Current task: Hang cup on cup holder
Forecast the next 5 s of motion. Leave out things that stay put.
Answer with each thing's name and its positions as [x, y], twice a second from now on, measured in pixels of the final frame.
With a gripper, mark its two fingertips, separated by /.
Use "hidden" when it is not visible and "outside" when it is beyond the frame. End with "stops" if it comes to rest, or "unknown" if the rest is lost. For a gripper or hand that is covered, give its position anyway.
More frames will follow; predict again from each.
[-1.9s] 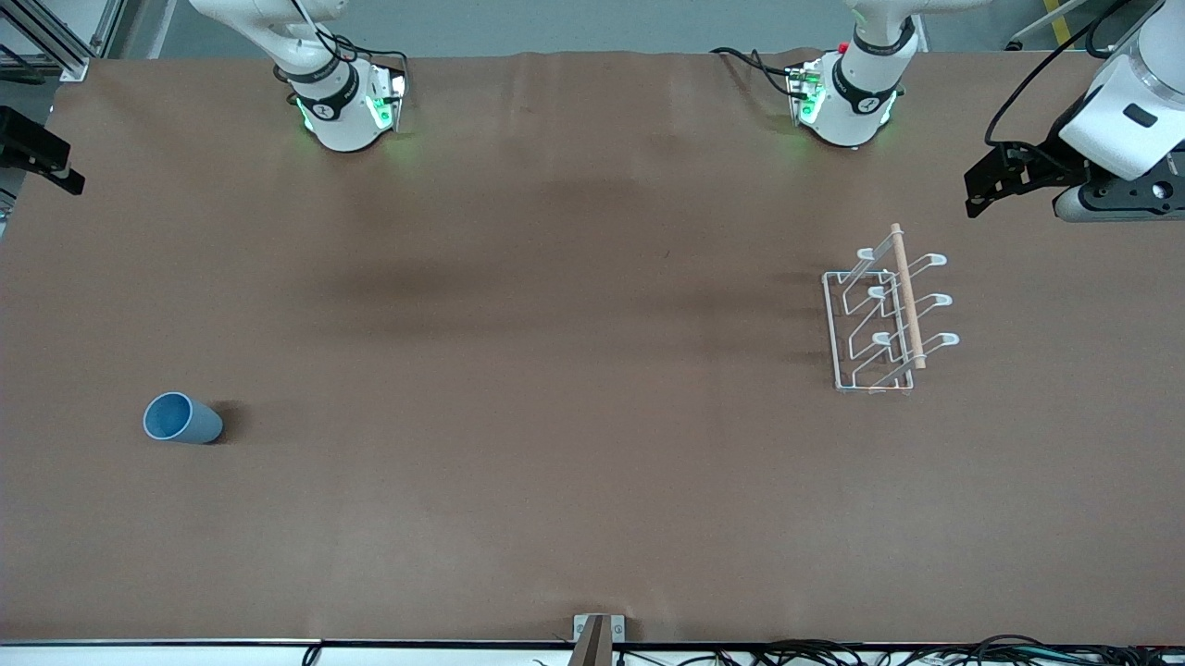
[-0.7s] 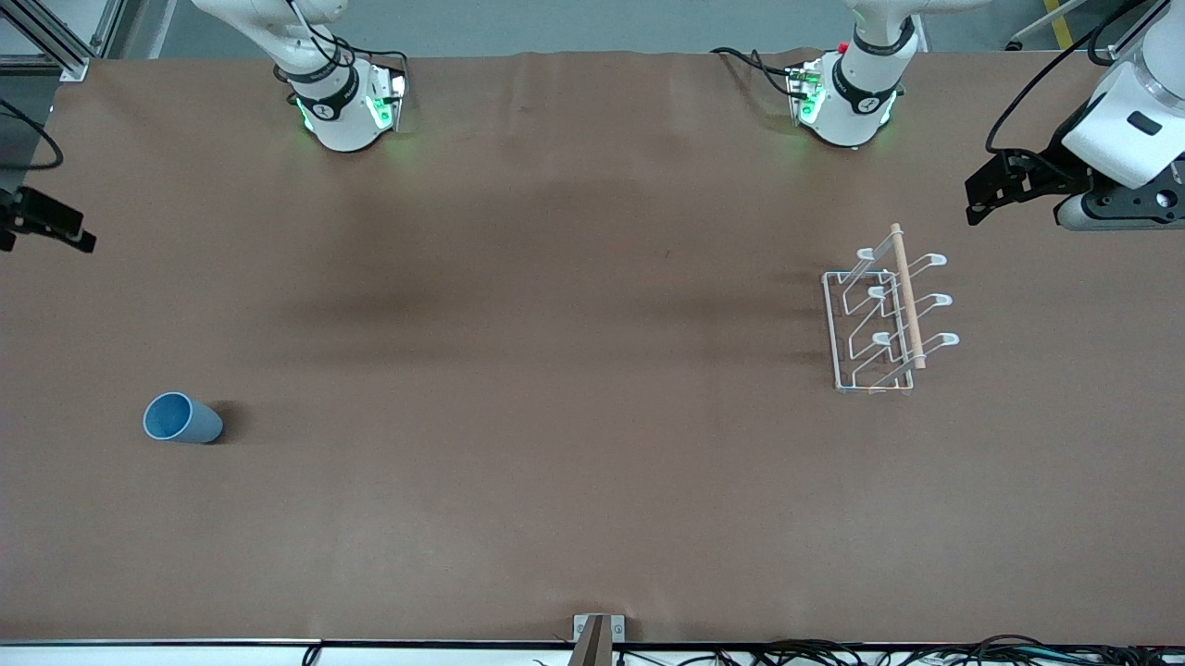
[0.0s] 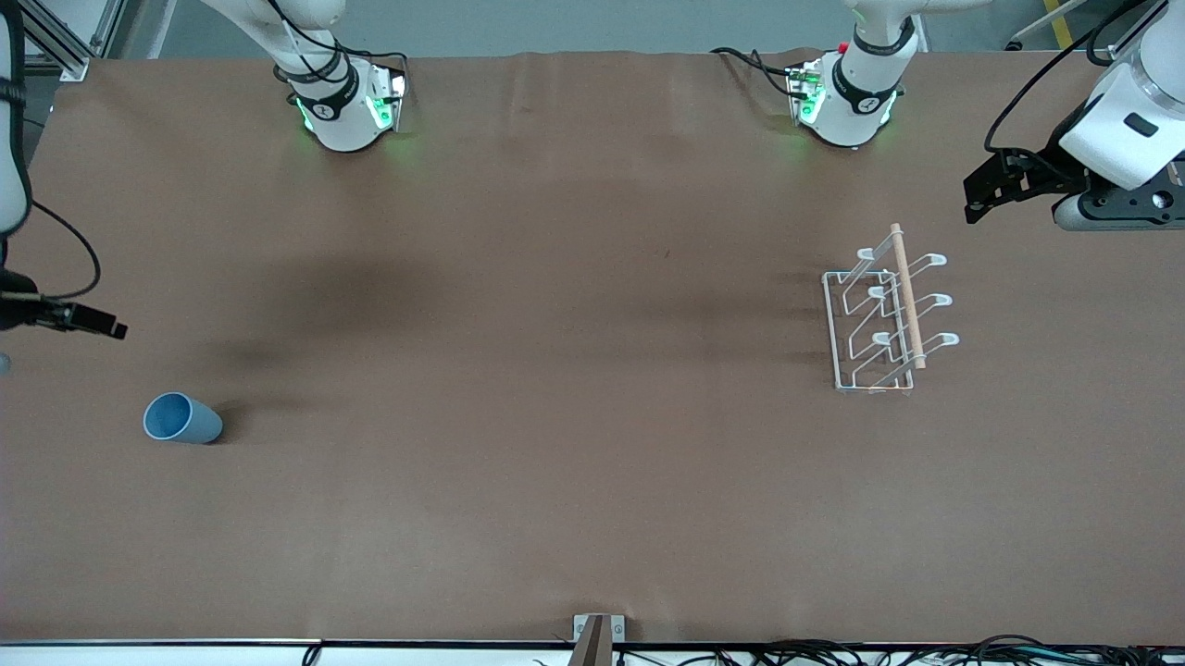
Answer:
blue cup: [181, 418] [181, 418] [181, 418] [181, 418] [191, 397] [250, 343] [352, 294] [431, 282] [482, 272] [528, 261] [546, 257]
robot's left gripper: [971, 217]/[1052, 217] [971, 217]/[1052, 217] [972, 217]/[1052, 217] [972, 217]/[1052, 217] [970, 216]/[1051, 216] [964, 218]/[1044, 218] [911, 212]/[990, 220] [769, 183]/[842, 208] [641, 195]/[708, 235] [576, 234]/[632, 279] [547, 218]/[594, 266]
robot's right gripper: [66, 322]/[119, 330] [100, 379]/[147, 387] [119, 404]/[163, 410] [145, 413]/[167, 416] [164, 405]/[166, 405] [217, 339]/[220, 339] [335, 294]/[336, 293] [418, 281]/[418, 281] [509, 272]/[510, 272] [530, 259]/[530, 258] [533, 257]/[533, 257]

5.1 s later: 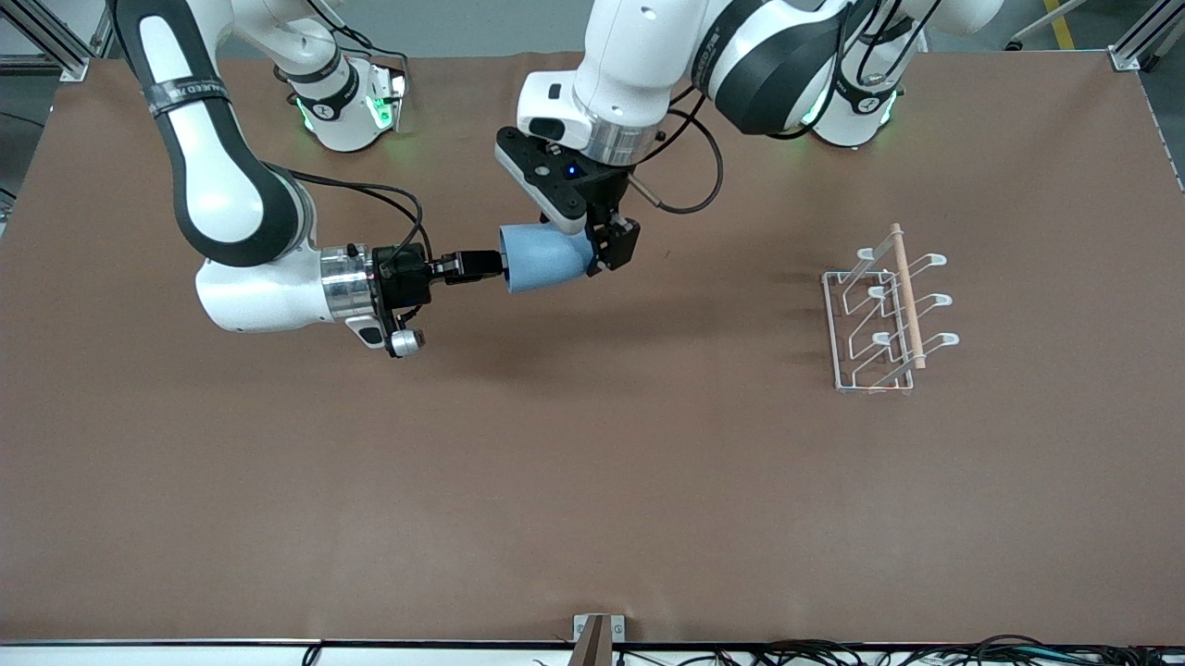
blue cup: [546, 257] [546, 259] [545, 262] [551, 265] [558, 267] [610, 278] [716, 300] [818, 320] [874, 314] [901, 309] [902, 310]
robot's left gripper: [547, 223]/[590, 272] [548, 236]/[584, 288] [539, 246]/[572, 297] [537, 253]/[563, 297] [543, 254]/[568, 296] [585, 256]/[609, 295] [700, 285]/[728, 324] [826, 296]/[852, 338] [891, 295]/[913, 337] [917, 291]/[940, 332] [911, 284]/[931, 325]
robot's right gripper: [533, 257]/[533, 256] [532, 259]/[532, 259] [532, 262]/[532, 261] [531, 264]/[531, 264] [532, 262]/[533, 261] [515, 282]/[520, 278] [457, 339]/[476, 337] [330, 361]/[364, 357] [229, 346]/[287, 348] [116, 262]/[191, 268] [45, 246]/[122, 259]

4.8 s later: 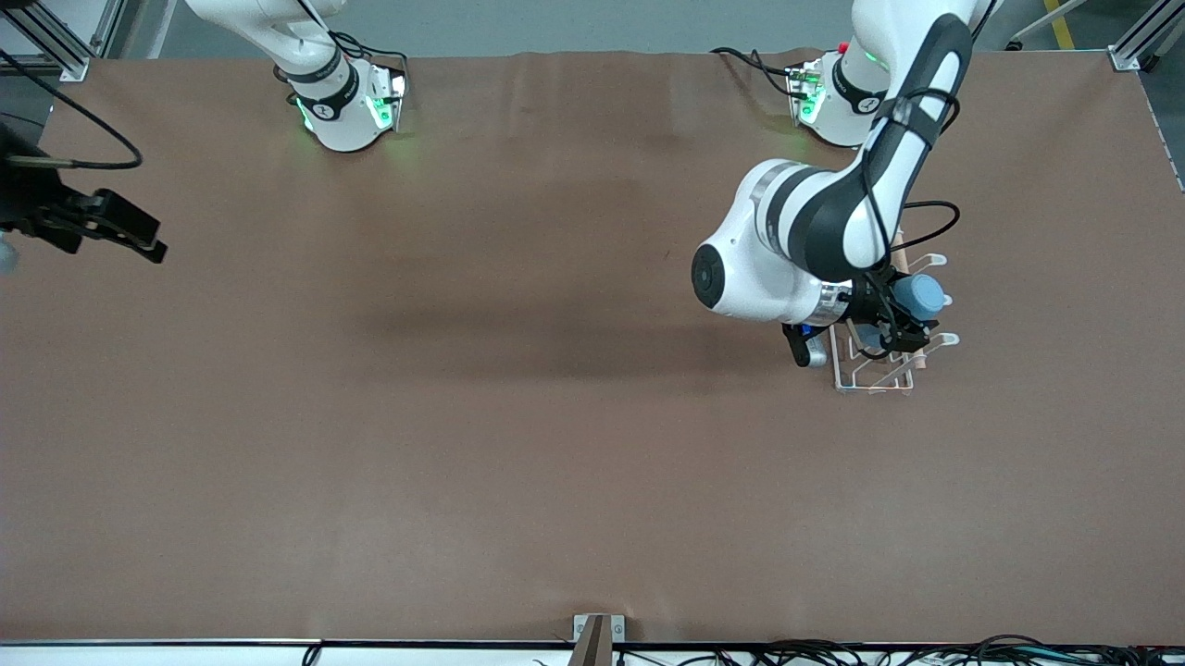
blue cup: [902, 307] [902, 313] [902, 320] [895, 325] [877, 336] [863, 346] [863, 346] hidden [863, 346] stops
robot's left gripper: [914, 284]/[936, 325] [913, 289]/[934, 329] [919, 296]/[940, 336] [912, 301]/[933, 339] [907, 305]/[929, 342] [898, 306]/[929, 350] [880, 309]/[934, 343] [872, 329]/[943, 349] [931, 316]/[1015, 331] [988, 276]/[1079, 288] [993, 228]/[1078, 234]
robot's right gripper: [78, 246]/[155, 255] [39, 254]/[118, 266] [20, 258]/[98, 270] [11, 262]/[88, 274] outside/[61, 273] outside/[68, 273] [20, 261]/[96, 273] [19, 261]/[95, 273] [19, 255]/[96, 267] [16, 218]/[95, 229] [21, 215]/[99, 226]

